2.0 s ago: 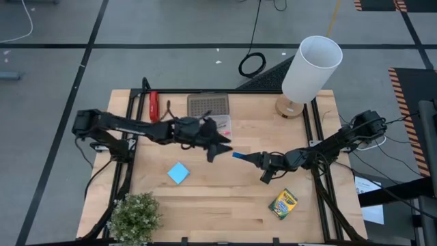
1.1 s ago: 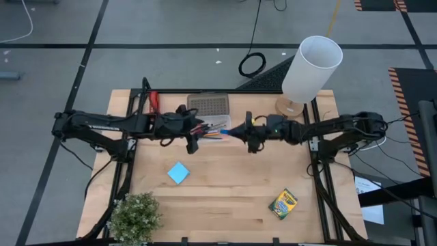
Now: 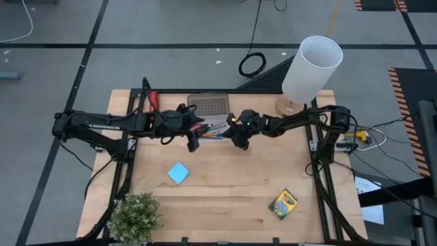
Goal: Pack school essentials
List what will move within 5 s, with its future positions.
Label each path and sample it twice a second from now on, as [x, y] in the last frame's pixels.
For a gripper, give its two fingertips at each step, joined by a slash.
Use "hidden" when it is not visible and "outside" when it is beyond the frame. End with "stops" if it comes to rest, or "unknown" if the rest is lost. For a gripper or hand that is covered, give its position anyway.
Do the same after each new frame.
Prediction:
robot's left gripper: [205, 120]/[208, 130] [206, 119]/[210, 129] [206, 119]/[210, 129] [206, 121]/[210, 131] [206, 121]/[210, 131] [206, 121]/[210, 131] [207, 121]/[210, 132] [207, 121]/[211, 131] [207, 121]/[211, 131] [208, 121]/[211, 132] [208, 135]/[210, 146]
robot's right gripper: [222, 135]/[222, 135] [224, 135]/[224, 134] [224, 136]/[222, 133] [224, 134]/[223, 131] [222, 127]/[222, 125] [224, 131]/[224, 131] [226, 134]/[226, 134] [225, 135]/[225, 135] [226, 133]/[226, 133] [225, 130]/[225, 130] [236, 138]/[236, 138]

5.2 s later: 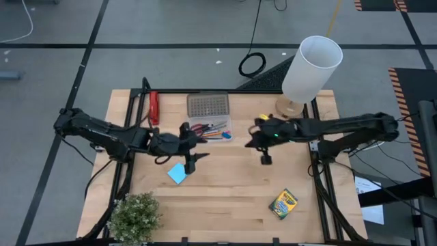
light blue sticky note pad: [178, 173] [178, 173] [178, 173] hidden hidden hidden hidden hidden [210, 176] [217, 180] [219, 182]
robot's left gripper: [208, 142]/[210, 153] [204, 159]/[207, 170] [186, 164]/[193, 171] [182, 167]/[191, 172] [184, 168]/[190, 172] [186, 171]/[188, 172] [191, 172]/[191, 172] [198, 169]/[198, 169] [206, 168]/[206, 168] [213, 175]/[213, 175] [216, 175]/[216, 175]
robot's right gripper: [244, 145]/[244, 145] [261, 152]/[261, 152] [262, 152]/[262, 152] [261, 151]/[261, 151] [261, 151]/[261, 151] [261, 151]/[261, 151] [258, 151]/[258, 151] [242, 156]/[242, 156] [229, 163]/[227, 158] [221, 172]/[218, 164] [221, 179]/[219, 175]

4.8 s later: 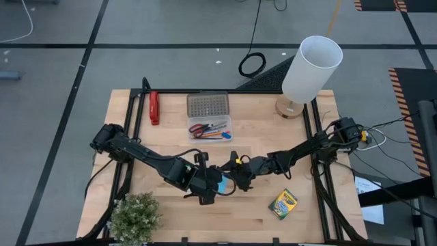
light blue sticky note pad: [219, 182] [219, 183] [217, 181] [214, 174] [211, 173] [210, 174] [210, 174] [211, 174] [212, 174] stops
robot's left gripper: [216, 176]/[216, 176] [216, 175]/[216, 175] [215, 173]/[215, 173] [214, 164]/[214, 164] [210, 177]/[210, 178] [209, 183]/[210, 191] [205, 172]/[206, 176] [201, 170]/[202, 173] [204, 169]/[204, 170] stops
robot's right gripper: [221, 175]/[218, 170] [221, 179]/[219, 176] [222, 173]/[220, 168] [222, 173]/[220, 167] [224, 174]/[222, 168] [227, 178]/[225, 172] [227, 178]/[225, 171] [227, 177]/[225, 170] [230, 177]/[227, 171] [227, 182]/[224, 176] [224, 177]/[221, 173]

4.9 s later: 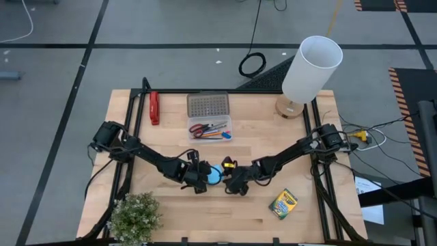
light blue sticky note pad: [214, 174] [216, 173] [219, 172] [221, 172] [222, 171] [222, 170] [221, 167] [218, 132] [219, 128] stops
robot's left gripper: [206, 171]/[207, 171] [206, 171]/[207, 171] [208, 172]/[209, 176] [215, 175]/[217, 187] [217, 171]/[218, 180] [218, 176]/[218, 176] [217, 172]/[218, 172] [215, 136]/[215, 136] [218, 129]/[218, 130] [221, 134]/[221, 134] [213, 128]/[213, 129]
robot's right gripper: [224, 178]/[221, 173] [224, 177]/[223, 175] [225, 176]/[225, 176] [228, 174]/[227, 173] [229, 172]/[229, 172] [229, 172]/[229, 171] [235, 171]/[233, 164] [256, 152]/[255, 142] [260, 147]/[260, 138] stops

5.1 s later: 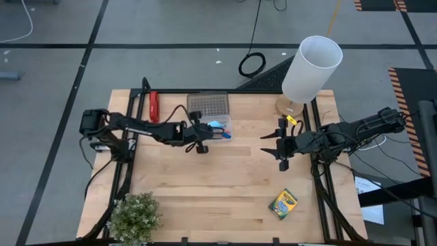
light blue sticky note pad: [214, 126] [204, 126] [201, 128] [201, 128] [199, 128] [198, 127] [198, 126] [197, 127] [197, 127] [196, 127] hidden
robot's left gripper: [210, 128]/[210, 128] [200, 127]/[200, 128] [200, 131]/[200, 131] [200, 132]/[200, 132] [196, 133]/[196, 135] [192, 131]/[192, 137] [209, 125]/[210, 129] [214, 127]/[214, 127] [211, 128]/[212, 129] [206, 131]/[206, 132] [208, 131]/[208, 132]

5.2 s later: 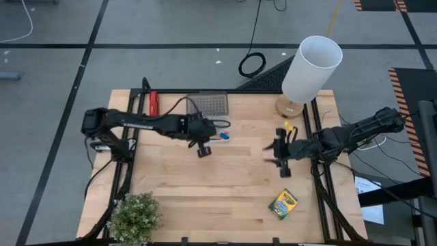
yellow and green crayon box: [283, 204] [283, 204] [283, 204] [280, 205] [271, 204] [256, 195] [255, 194] [256, 194] [253, 191] stops
robot's left gripper: [210, 135]/[210, 136] [218, 160]/[218, 161] [224, 171]/[224, 172] [230, 175]/[230, 176] [232, 181]/[232, 182] [234, 191]/[234, 192] [233, 194]/[233, 195] [237, 196]/[237, 197] stops
robot's right gripper: [263, 157]/[263, 148] [281, 191]/[278, 179] [297, 203]/[296, 191] [298, 216]/[298, 208] [285, 216]/[285, 214] [264, 208]/[264, 207] [271, 199]/[271, 198] [273, 203]/[274, 194] [266, 193]/[267, 185] [267, 190]/[267, 180] [262, 198]/[263, 180]

